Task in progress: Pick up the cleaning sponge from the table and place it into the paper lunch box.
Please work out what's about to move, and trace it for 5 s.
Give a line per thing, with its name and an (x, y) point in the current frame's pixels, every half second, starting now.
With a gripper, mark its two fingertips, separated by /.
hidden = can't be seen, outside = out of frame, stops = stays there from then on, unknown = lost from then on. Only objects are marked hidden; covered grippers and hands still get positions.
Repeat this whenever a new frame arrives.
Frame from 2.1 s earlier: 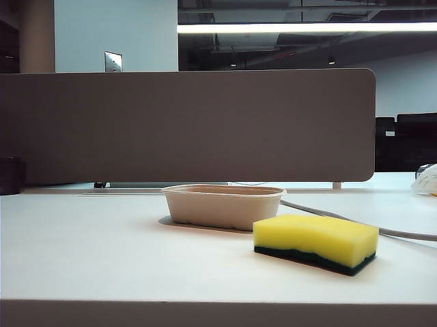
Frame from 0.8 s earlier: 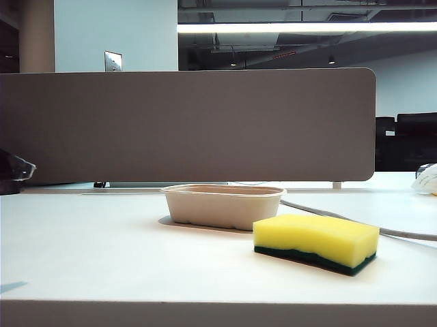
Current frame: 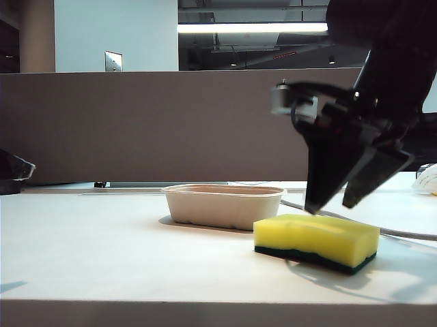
yellow and green cleaning sponge: (315, 243) (313, 236) (232, 108) hidden hidden hidden hidden hidden hidden hidden hidden
robot's left gripper: (32, 172)/(32, 172) (32, 172)/(32, 172) (32, 172)/(32, 172) (32, 172)/(32, 172) (32, 172)/(32, 172) outside outside outside outside outside outside
robot's right gripper: (308, 213)/(345, 208) (309, 238)/(320, 236) (232, 113)/(235, 113) (204, 172)/(231, 175) (206, 150)/(236, 155) (244, 22)/(246, 23) outside outside outside outside (343, 16)/(346, 17)

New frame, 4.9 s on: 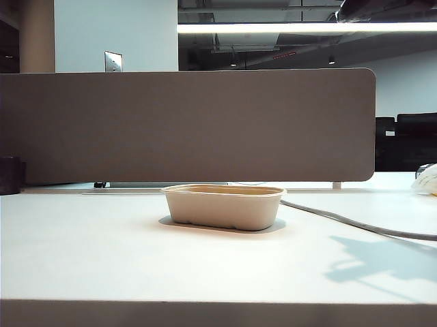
robot's right gripper: (343, 17)/(346, 18) (343, 20)/(346, 21) (370, 2)/(373, 2) outside outside outside outside outside outside stops

